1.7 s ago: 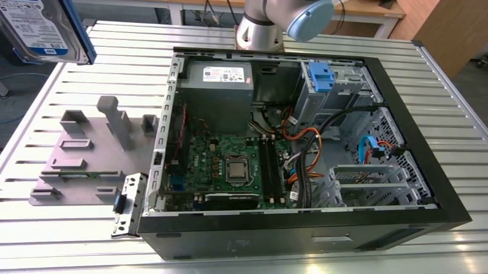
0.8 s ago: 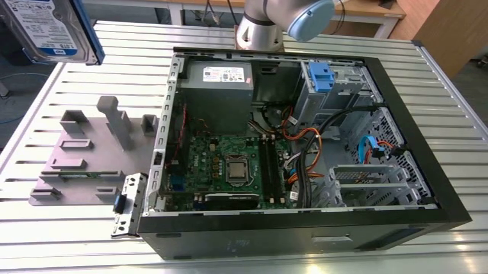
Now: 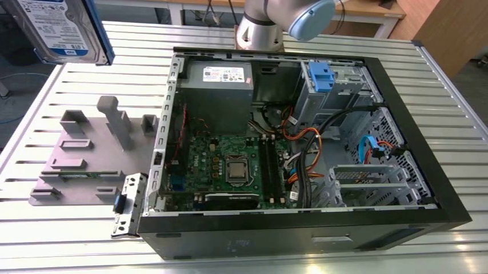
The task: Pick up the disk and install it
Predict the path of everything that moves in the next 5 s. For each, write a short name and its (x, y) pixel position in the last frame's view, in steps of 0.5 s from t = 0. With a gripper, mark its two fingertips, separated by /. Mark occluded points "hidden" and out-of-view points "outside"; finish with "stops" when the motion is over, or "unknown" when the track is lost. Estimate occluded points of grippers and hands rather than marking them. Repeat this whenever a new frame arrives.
hard disk in blue caddy: (62, 26) (67, 26) (72, 26) (78, 26) (84, 26) (93, 27) (99, 27) (106, 27) (114, 27) (122, 27) (128, 27)

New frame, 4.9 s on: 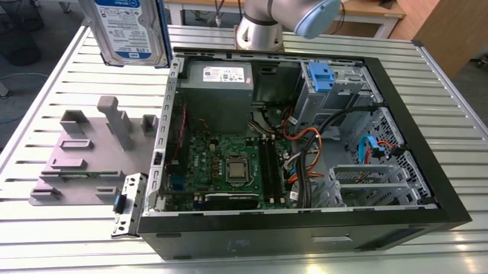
hard disk in blue caddy: (127, 27) (133, 28) (140, 28) (147, 28) (154, 29) (161, 29) (168, 29) (177, 29) (185, 30) (194, 30) (203, 30)

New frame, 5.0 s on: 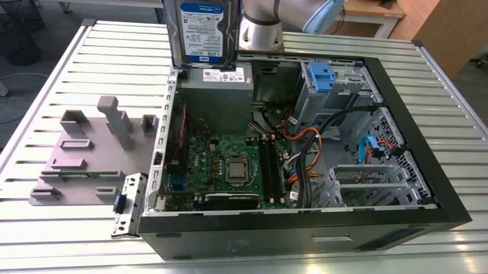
hard disk in blue caddy: (203, 30) (212, 31) (221, 31) (228, 31) (236, 31) (236, 31) (237, 31) (238, 31) (242, 32) (247, 32) (252, 32)
black robot gripper: outside outside (223, 2)/(223, 0) (231, 2)/(230, 0) (239, 2)/(238, 0) (239, 2)/(239, 0) (240, 2)/(239, 0) (242, 2)/(241, 0) (246, 3)/(245, 0) (251, 3)/(250, 0) (257, 4)/(256, 0)

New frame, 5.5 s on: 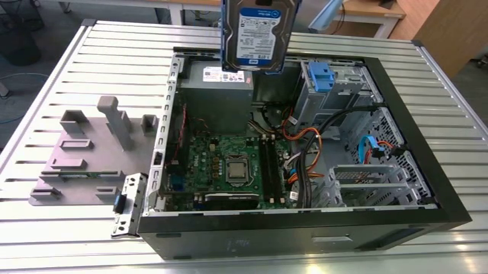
hard disk in blue caddy: (258, 32) (264, 32) (270, 33) (276, 33) (281, 33) (287, 33) (291, 33) (293, 33) stops
black robot gripper: (264, 5)/(262, 0) (270, 5)/(268, 0) (276, 6)/(274, 0) (283, 6)/(281, 0) (290, 7)/(287, 0) (296, 7)/(293, 0) (300, 8)/(297, 0) (302, 8)/(299, 1) stops

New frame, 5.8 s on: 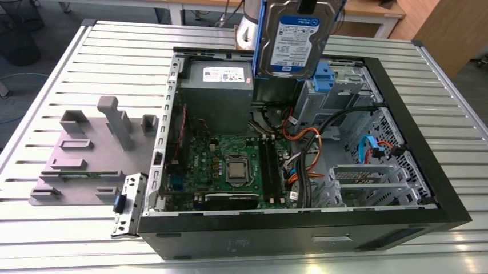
hard disk in blue caddy: (296, 37) (297, 39) (297, 40) (298, 42) (299, 44) (299, 46) (300, 49) (301, 52) (302, 54) (303, 57) (304, 59)
black robot gripper: (306, 13)/(302, 5) (307, 15)/(303, 6) (307, 17)/(303, 8) (308, 19)/(304, 11) (309, 21)/(305, 13) (310, 24)/(306, 15) (311, 27)/(307, 18) (313, 30)/(309, 21) (314, 33)/(310, 24) (315, 36)/(311, 27) (315, 38)/(312, 29)

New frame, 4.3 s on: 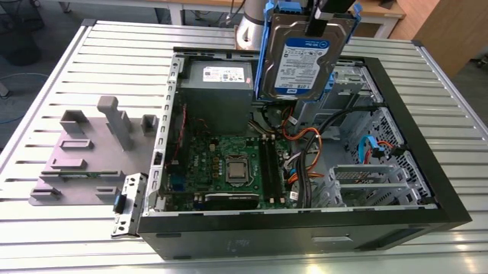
hard disk in blue caddy: (303, 56) (304, 58) (305, 60) (305, 63) (306, 65) (307, 68) (308, 70) (309, 73) (310, 75) (311, 78) (312, 79)
black robot gripper: (314, 35)/(310, 26) (315, 37)/(311, 28) (316, 40)/(312, 31) (317, 43)/(313, 34) (318, 46)/(314, 36) (319, 49)/(315, 39) (320, 52)/(317, 42) (321, 54)/(318, 44) (322, 57)/(319, 47) (323, 60)/(320, 49) (324, 62)/(320, 51)

